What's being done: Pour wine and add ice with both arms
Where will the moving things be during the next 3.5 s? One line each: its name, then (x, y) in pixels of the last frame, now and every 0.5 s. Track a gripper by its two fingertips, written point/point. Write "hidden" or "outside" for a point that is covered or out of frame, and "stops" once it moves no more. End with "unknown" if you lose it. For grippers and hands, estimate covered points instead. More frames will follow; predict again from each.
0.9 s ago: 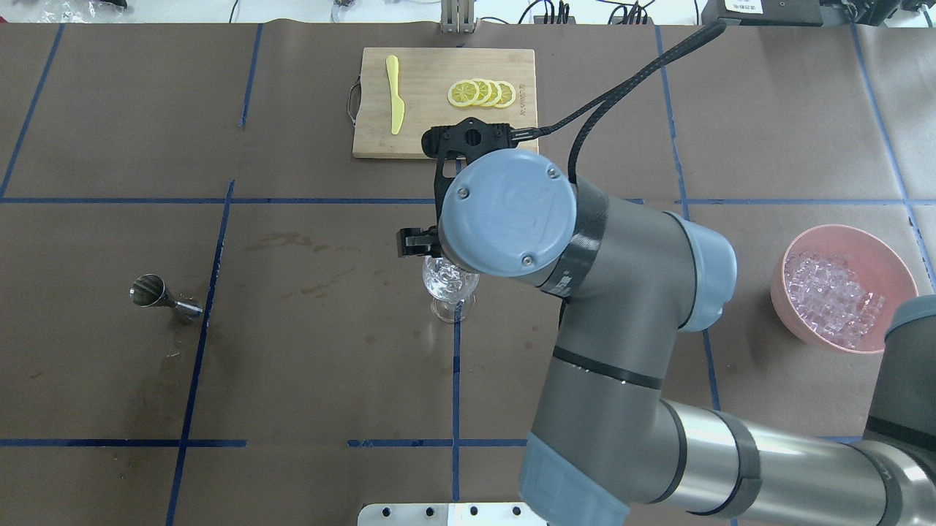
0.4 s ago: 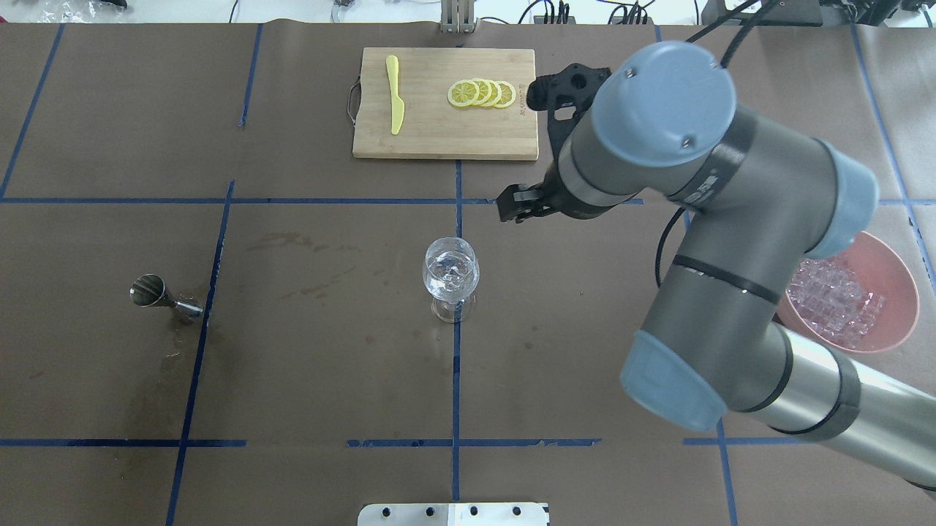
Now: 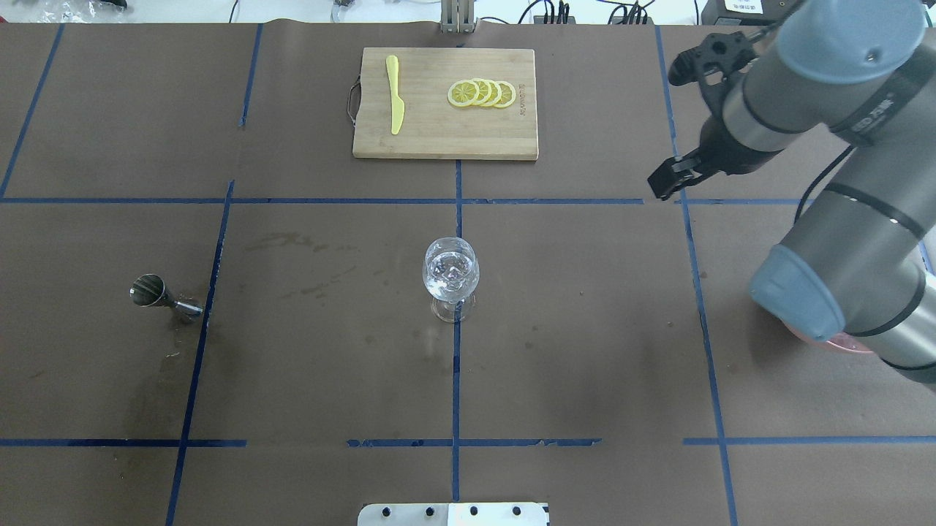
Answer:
robot's right gripper: (665, 195)/(724, 172) (882, 209)/outside outside outside outside stops

